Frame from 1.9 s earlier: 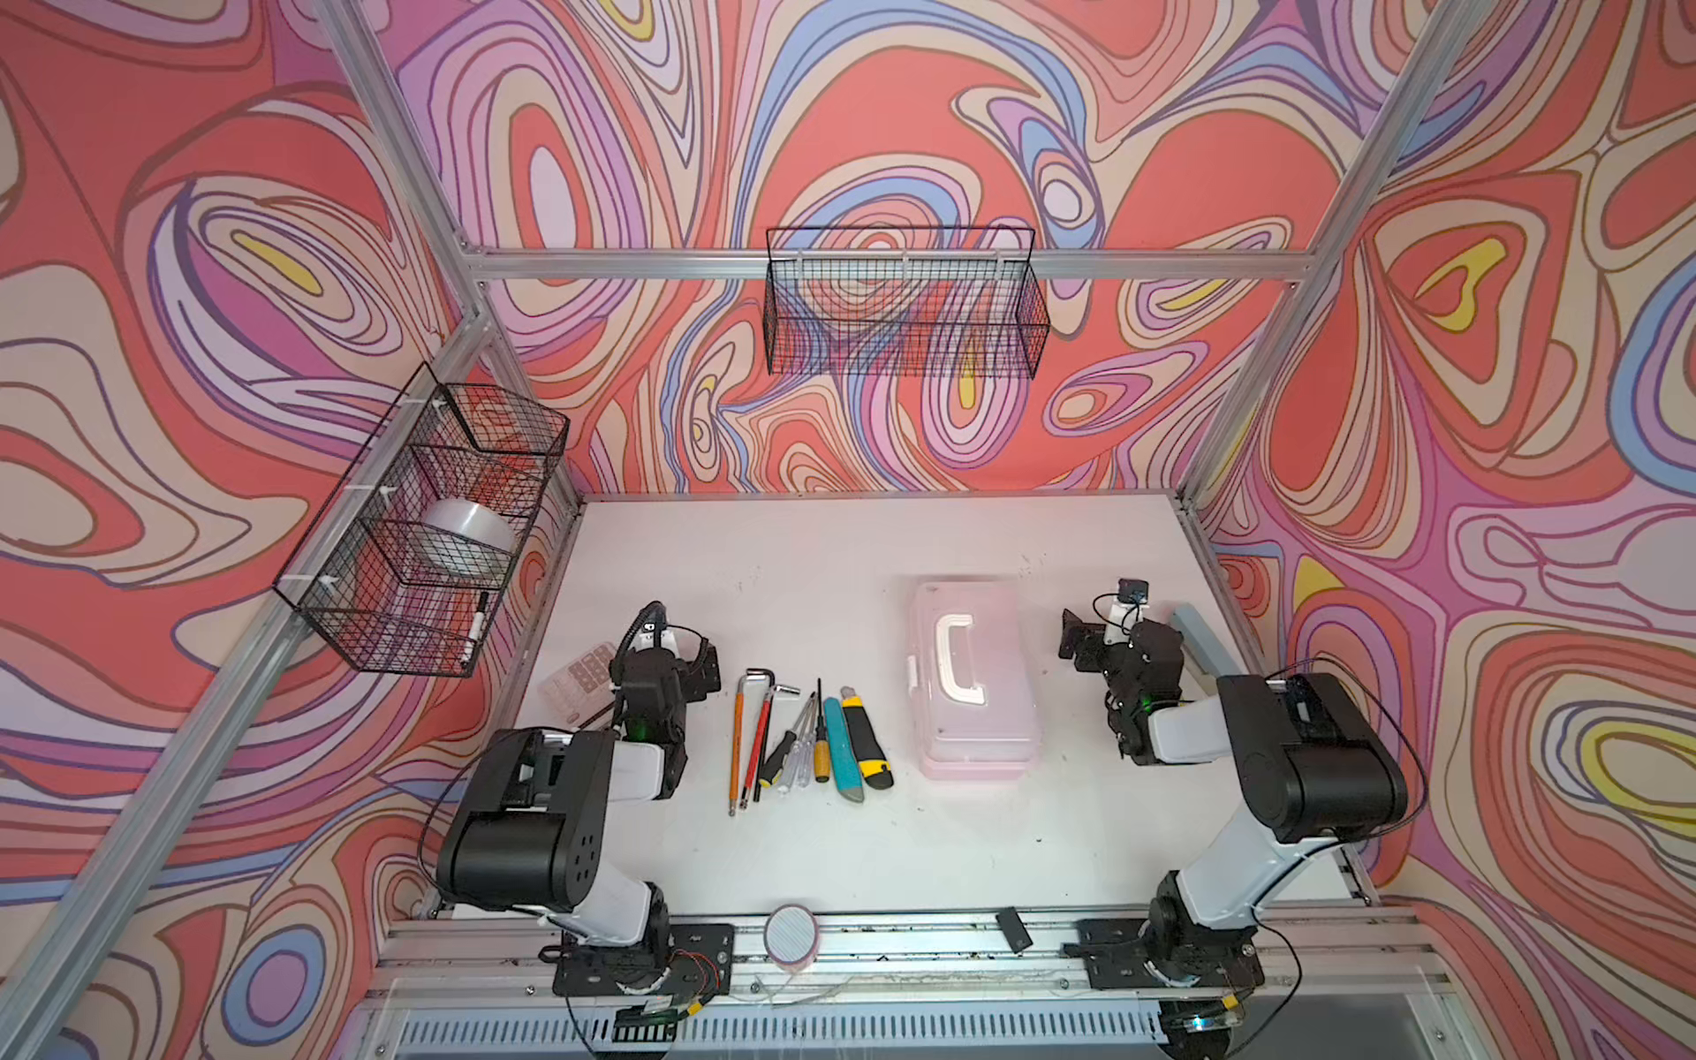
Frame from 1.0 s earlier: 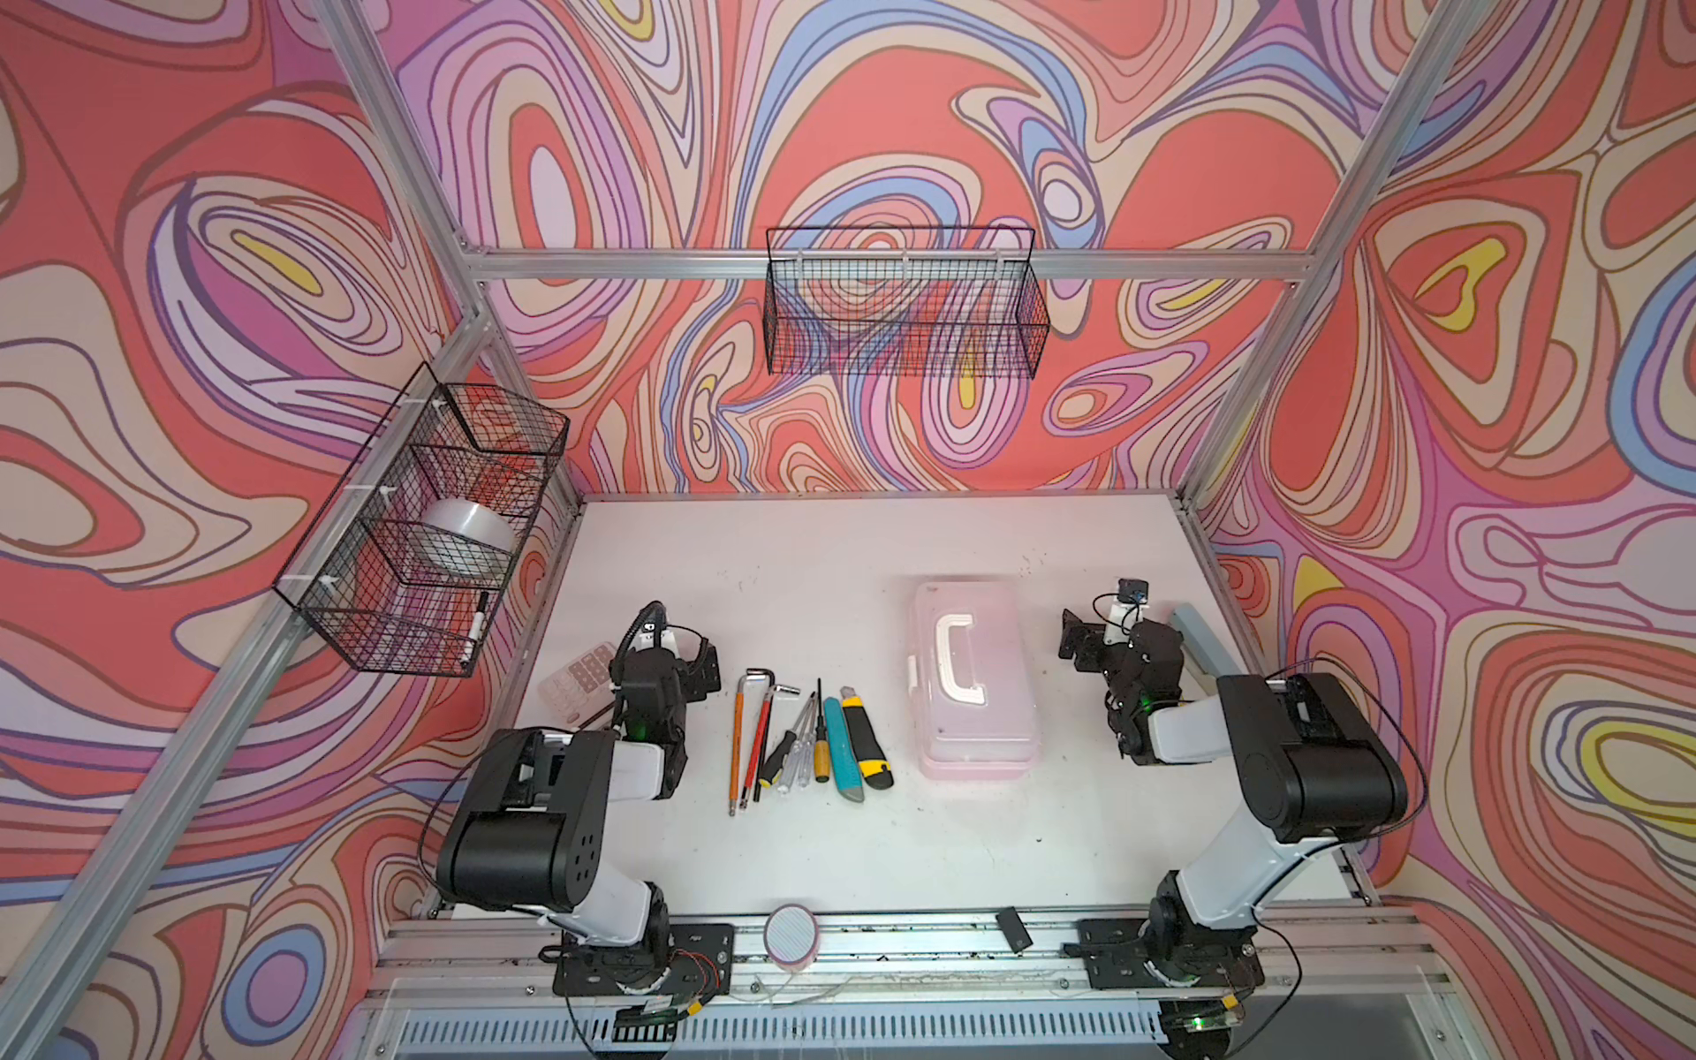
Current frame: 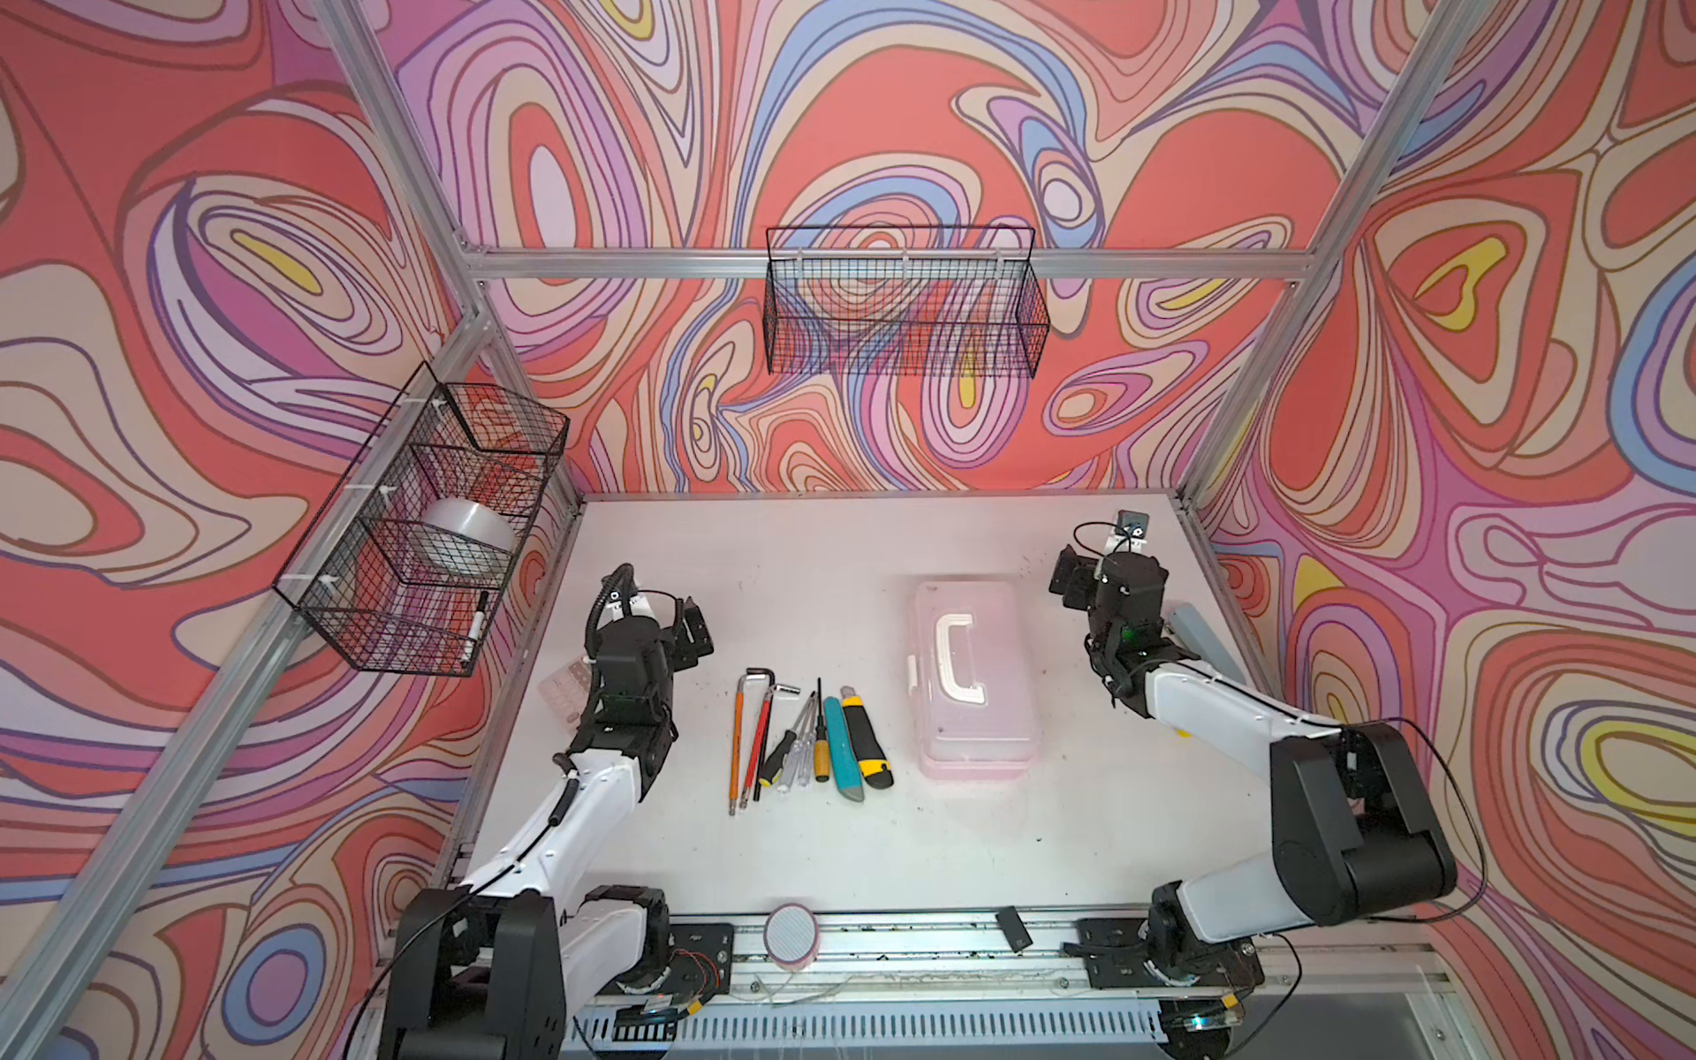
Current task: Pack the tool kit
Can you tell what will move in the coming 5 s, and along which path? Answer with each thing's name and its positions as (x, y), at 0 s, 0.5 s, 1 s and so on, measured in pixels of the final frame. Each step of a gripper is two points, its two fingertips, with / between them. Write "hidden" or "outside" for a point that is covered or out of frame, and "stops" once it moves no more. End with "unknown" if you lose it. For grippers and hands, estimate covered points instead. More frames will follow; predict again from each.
robot's left gripper: (622, 620)/(690, 602) (738, 632)/(796, 621) (799, 655)/(853, 650) (815, 664)/(868, 659) (834, 662)/(886, 659) (848, 663)/(897, 659) (865, 657)/(912, 654) (865, 666)/(912, 662) (868, 659)/(915, 654) (869, 651)/(918, 649) (868, 667)/(912, 664)
robot's right gripper: (1066, 550)/(1130, 561) (1007, 571)/(1053, 579) (946, 633)/(972, 639) (936, 657)/(962, 664) (922, 658)/(946, 666) (935, 648)/(948, 658) (931, 647)/(942, 657) (929, 645)/(937, 654) (926, 640)/(932, 648) (925, 645)/(927, 649) (944, 637)/(945, 641)

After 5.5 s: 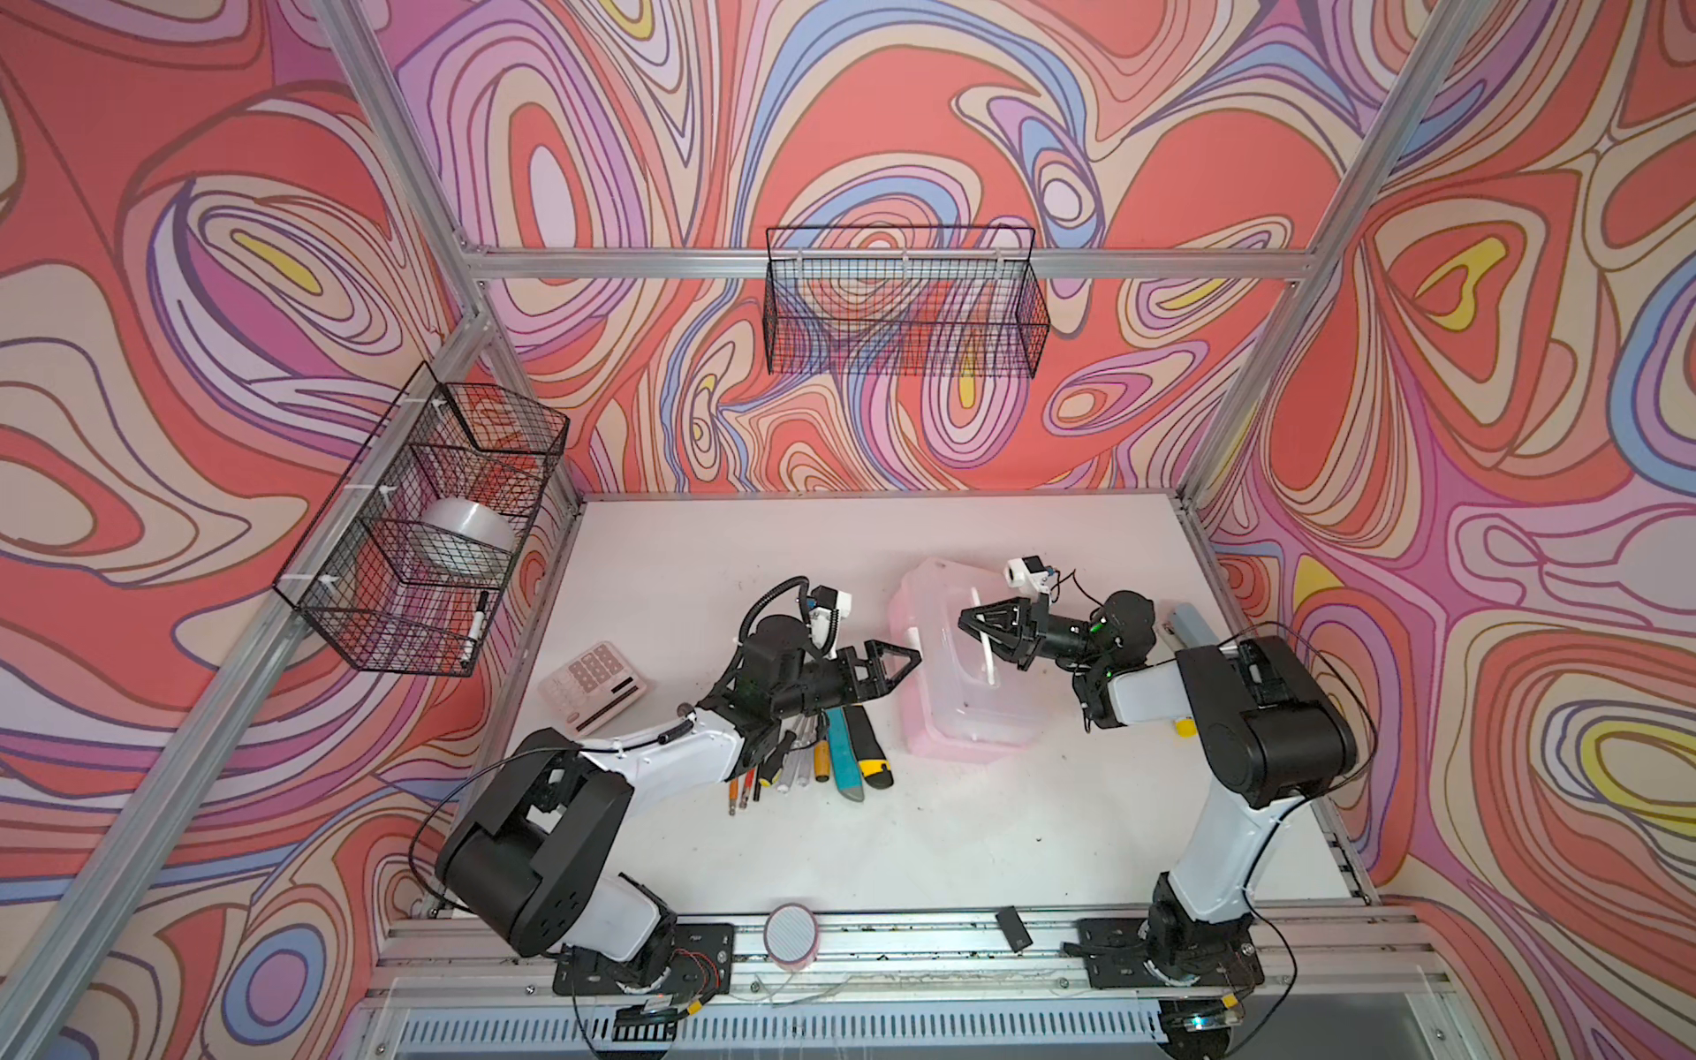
robot's left gripper: (885, 669)/(918, 659) (889, 674)/(917, 661) (904, 656)/(926, 641) (910, 650)/(921, 630) (905, 645)/(914, 623) (866, 644)/(889, 627) (853, 663)/(890, 650) (860, 672)/(906, 664) (860, 680)/(906, 672) (860, 671)/(907, 663) (874, 663)/(922, 657)
robot's right gripper: (961, 618)/(959, 623) (963, 618)/(961, 623) (963, 618)/(961, 623) (964, 616)/(962, 621) (960, 617)/(960, 621) (955, 620)/(957, 624) (924, 634)/(928, 636) (932, 633)/(937, 637) stops

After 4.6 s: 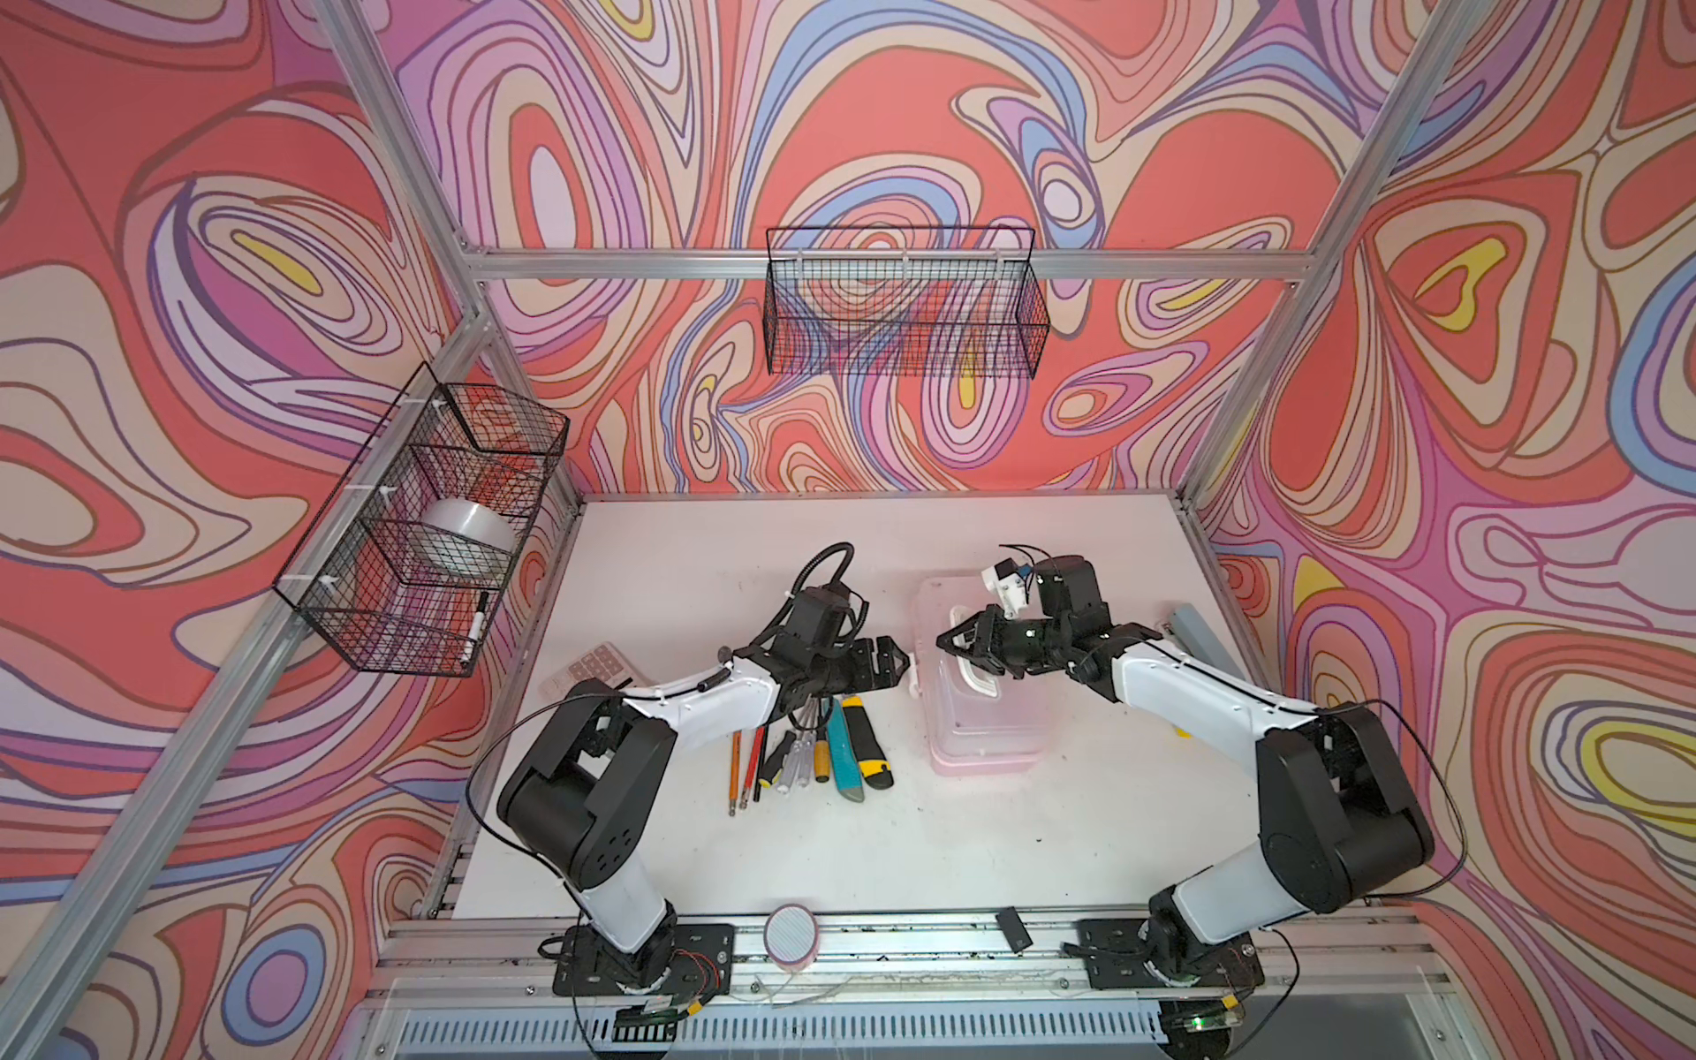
robot's left gripper: (860, 672)/(908, 663) (876, 661)/(925, 656) (856, 676)/(908, 672) (862, 654)/(917, 651) (875, 648)/(923, 636) (880, 628)/(923, 612) (901, 629)/(939, 612) (928, 605)/(960, 585) (926, 609)/(957, 587) (949, 592)/(980, 572) (1015, 584)/(1052, 569)
robot's right gripper: (938, 642)/(942, 646) (937, 644)/(942, 647) (945, 639)/(949, 643) (956, 597)/(957, 602) (958, 594)/(958, 599) (958, 599)/(958, 604) (960, 600)/(960, 605) (960, 602)/(959, 607) (962, 589)/(967, 610) (1000, 577)/(1019, 597) (1063, 573)/(1100, 589)

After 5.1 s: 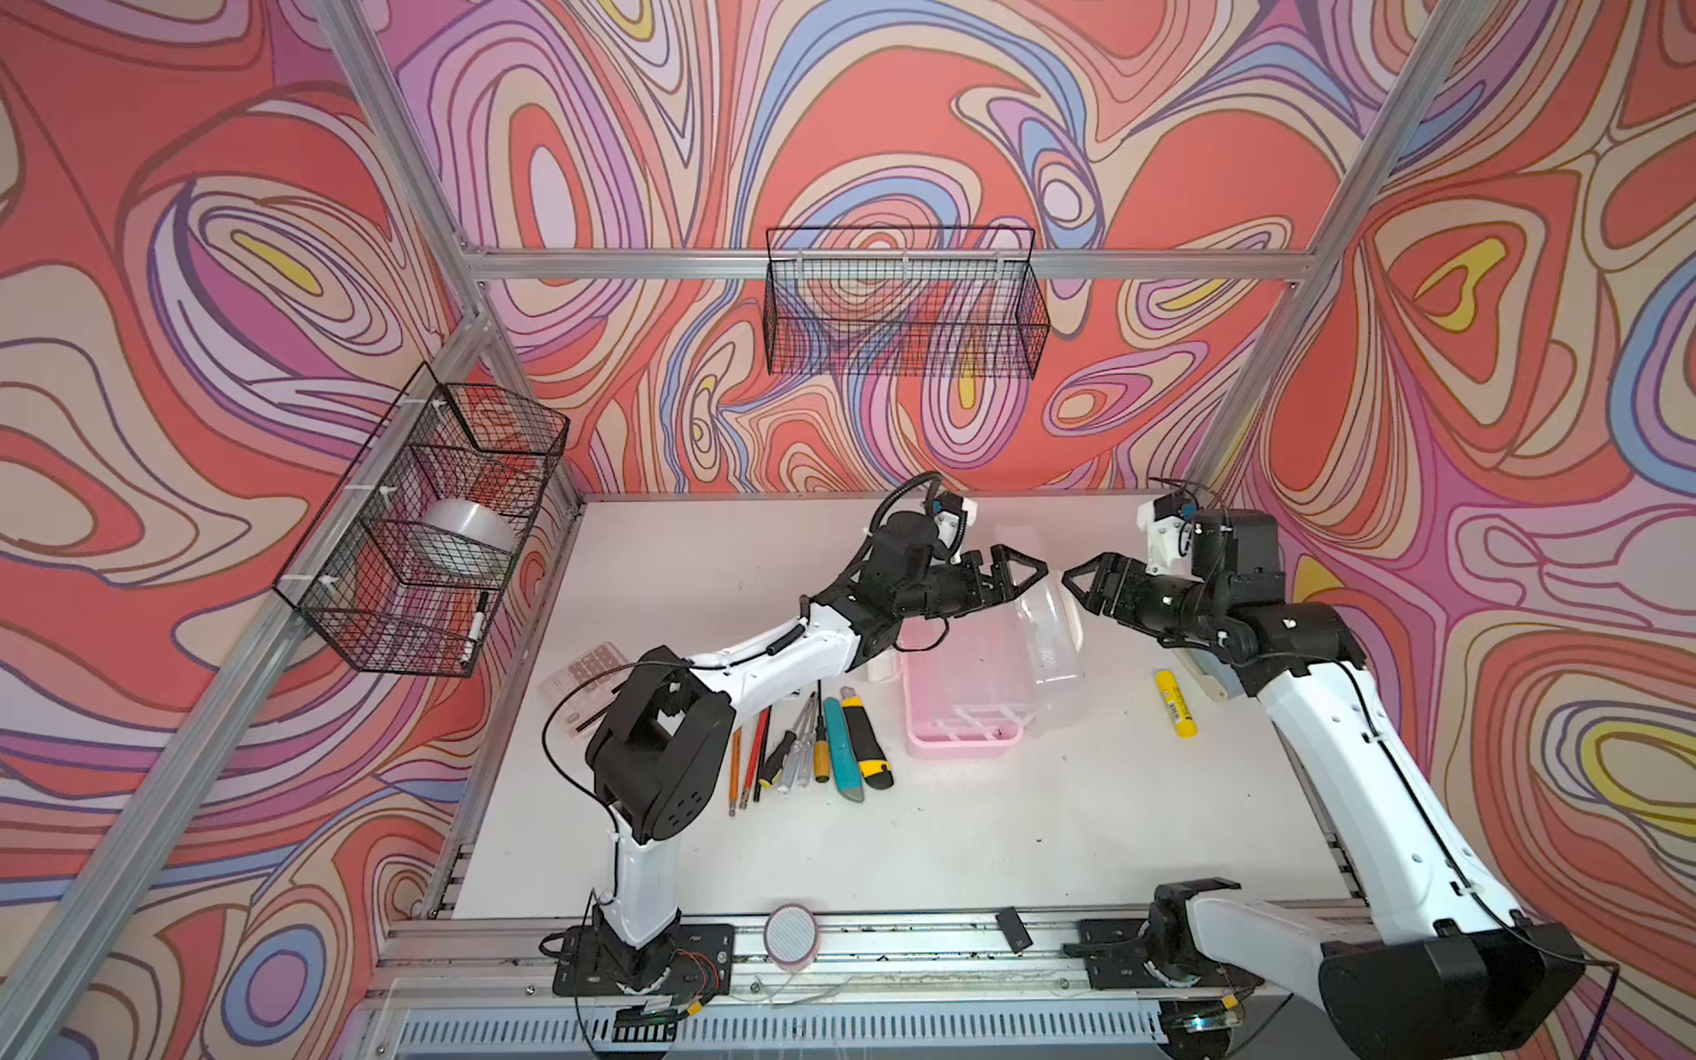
pink toolbox with clear lid: (988, 652) (977, 655) (966, 658) (957, 660) (957, 660) (957, 660) (955, 660) (951, 660) (945, 660) stops
robot's left gripper: (1006, 585)/(1045, 570) (903, 580)/(952, 569) (902, 638)/(953, 632) (867, 622)/(916, 613) (855, 635)/(900, 621) (856, 636)/(901, 623) (857, 638)/(901, 625) (860, 641)/(903, 627) (865, 642)/(906, 628) (867, 638)/(905, 622) (852, 636)/(888, 618)
robot's right gripper: (1065, 577)/(1103, 593) (1030, 601)/(1076, 608) (1005, 590)/(1055, 589) (941, 624)/(978, 623) (917, 625)/(942, 627) (921, 630)/(943, 633) (917, 637)/(927, 640) (914, 632)/(921, 637) (911, 627)/(920, 632) (904, 627)/(911, 631) (901, 629)/(904, 631)

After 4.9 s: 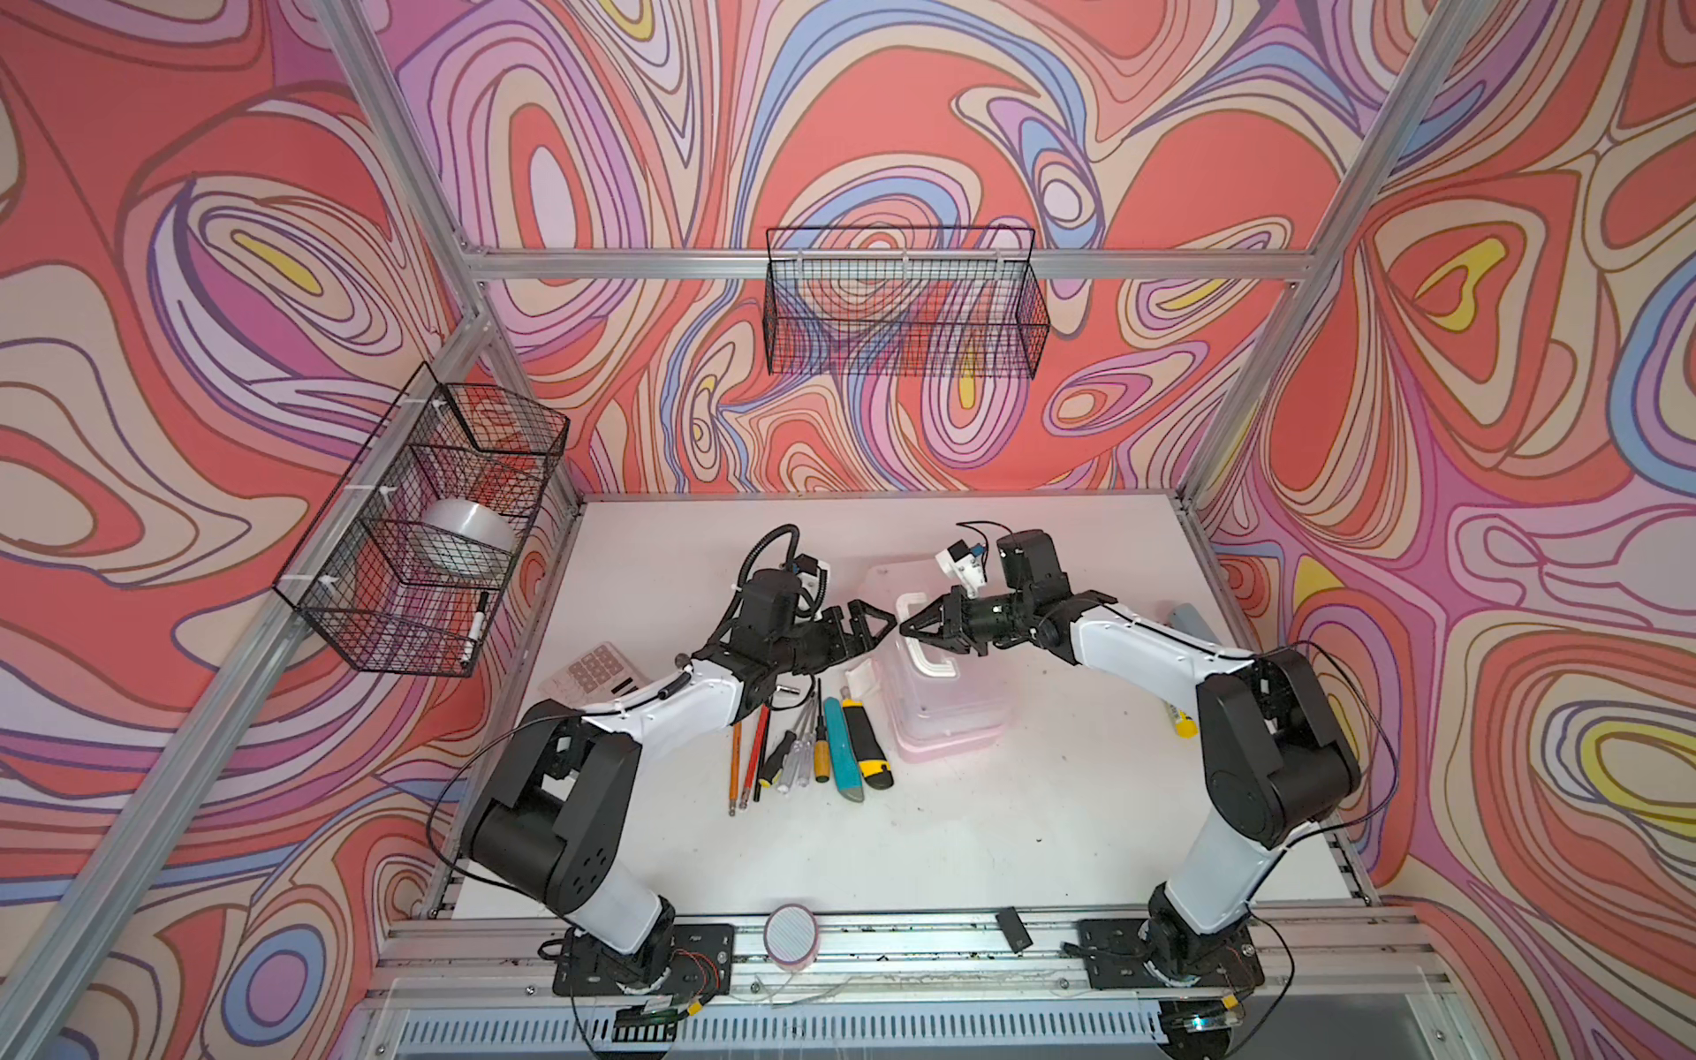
robot's left gripper: (857, 639)/(894, 622) (854, 624)/(889, 605) (867, 623)/(897, 602) (883, 614)/(911, 593) (897, 602)/(924, 582) (947, 580)/(977, 563) (1022, 590)/(1059, 576) (1013, 596)/(1054, 582) (997, 587)/(1038, 575) (900, 621)/(949, 616) (845, 654)/(883, 650)
robot's right gripper: (902, 630)/(904, 631) (913, 617)/(914, 619) (915, 615)/(916, 618) (916, 620)/(917, 622) (924, 606)/(937, 619) (987, 587)/(1017, 598) (1039, 609)/(1085, 617) (1002, 649)/(1064, 642) stops

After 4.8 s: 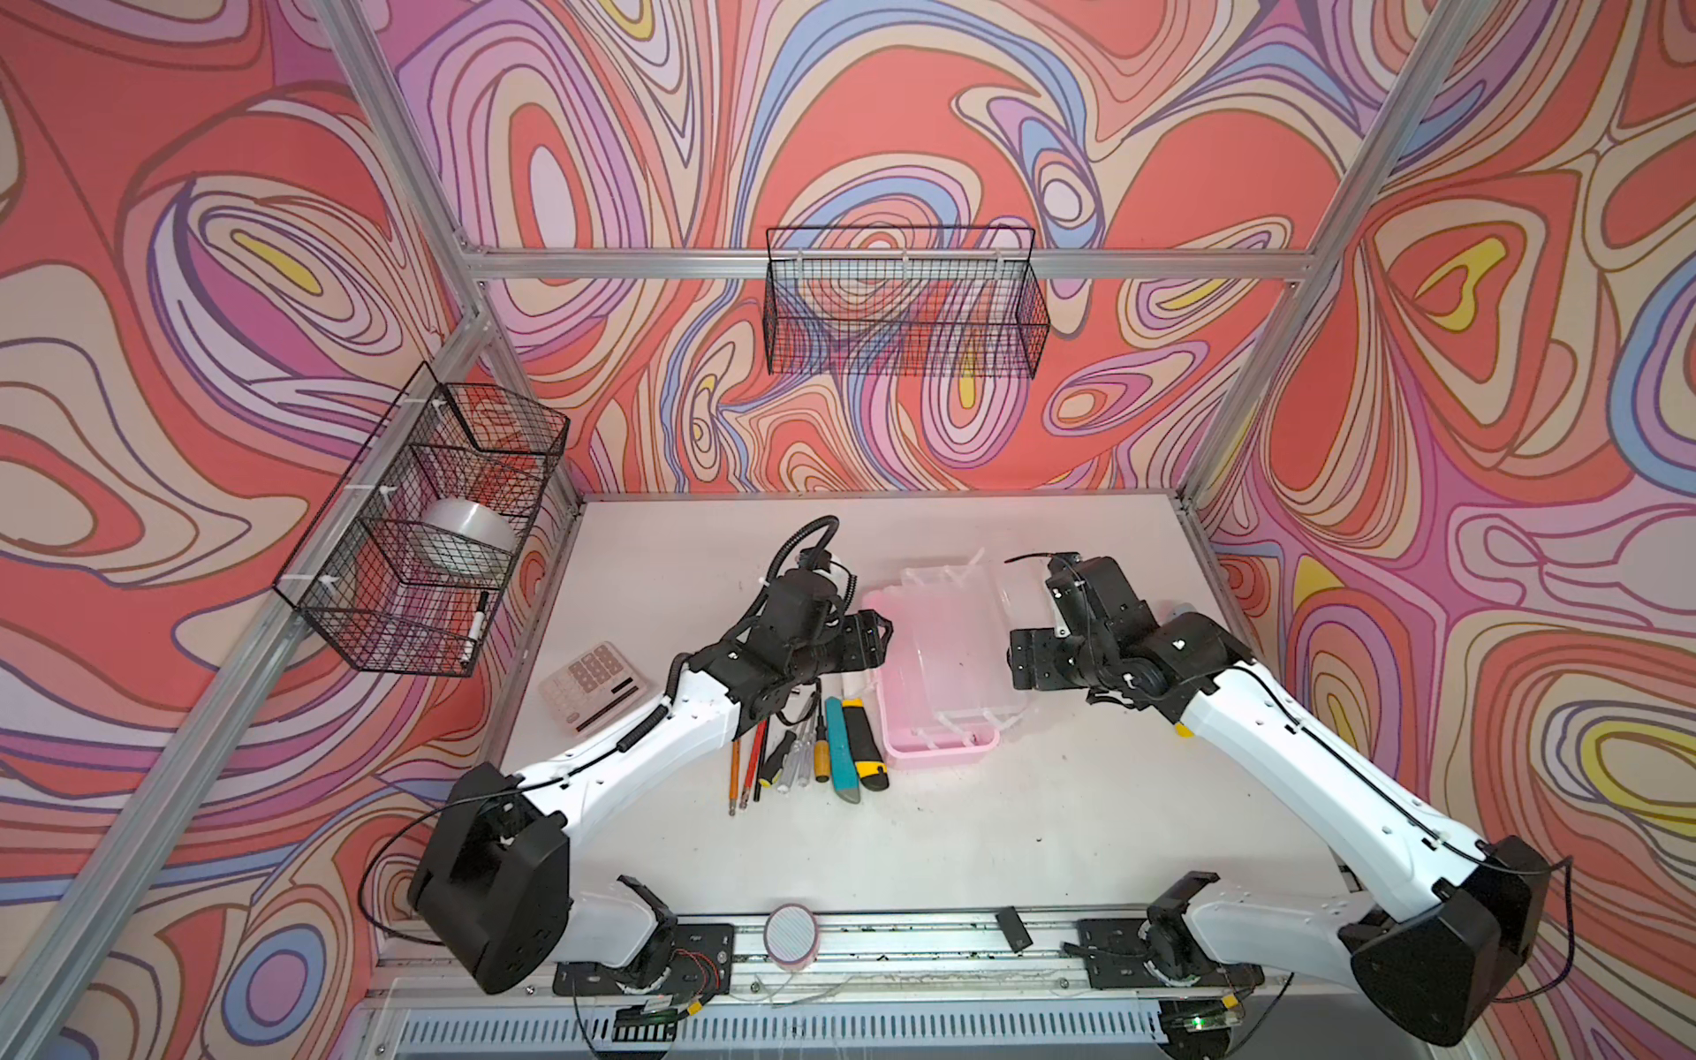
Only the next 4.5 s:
robot's left gripper: (847, 633)/(890, 628) (846, 658)/(880, 653) (861, 653)/(895, 647) (871, 640)/(905, 634) (841, 623)/(888, 614) (740, 671)/(783, 664) (724, 696)/(751, 689) (732, 714)/(750, 710) stops
robot's right gripper: (1009, 658)/(1073, 653) (1001, 653)/(1063, 651) (1074, 663)/(1139, 674) (1083, 640)/(1148, 652) (1066, 602)/(1121, 614) (973, 630)/(1019, 631) (960, 646)/(1003, 649) stops

